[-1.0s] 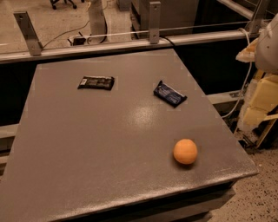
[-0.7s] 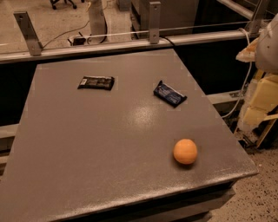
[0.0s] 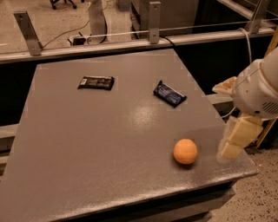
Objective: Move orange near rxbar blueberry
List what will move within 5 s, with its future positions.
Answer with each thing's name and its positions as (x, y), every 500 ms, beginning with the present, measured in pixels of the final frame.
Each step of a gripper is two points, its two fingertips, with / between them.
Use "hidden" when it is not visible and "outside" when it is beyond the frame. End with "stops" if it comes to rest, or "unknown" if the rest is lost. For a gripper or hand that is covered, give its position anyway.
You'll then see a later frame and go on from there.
orange: (185, 151) (185, 151) (185, 151) (185, 151) (185, 151) (185, 151) (186, 151) (187, 142) (189, 114) (184, 93) (187, 91)
robot gripper: (213, 89)/(222, 160) (197, 104)/(207, 174) (192, 114)/(200, 182) (188, 121)/(195, 187) (183, 127)/(189, 187) (176, 134)/(182, 183) (175, 139)/(178, 174) (176, 131)/(177, 157) (179, 104)/(178, 126) (176, 84)/(172, 102) (179, 82)/(175, 99)

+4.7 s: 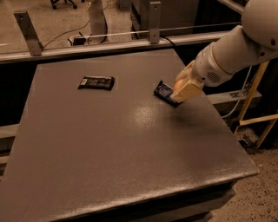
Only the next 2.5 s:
orange: (183, 88) (189, 92) (191, 97) (192, 102) stops
robot gripper: (175, 80)/(172, 98) (181, 83)/(177, 100) (186, 87)/(179, 110) (192, 87)/(181, 124) (192, 77)/(181, 124) (216, 52)/(203, 101)

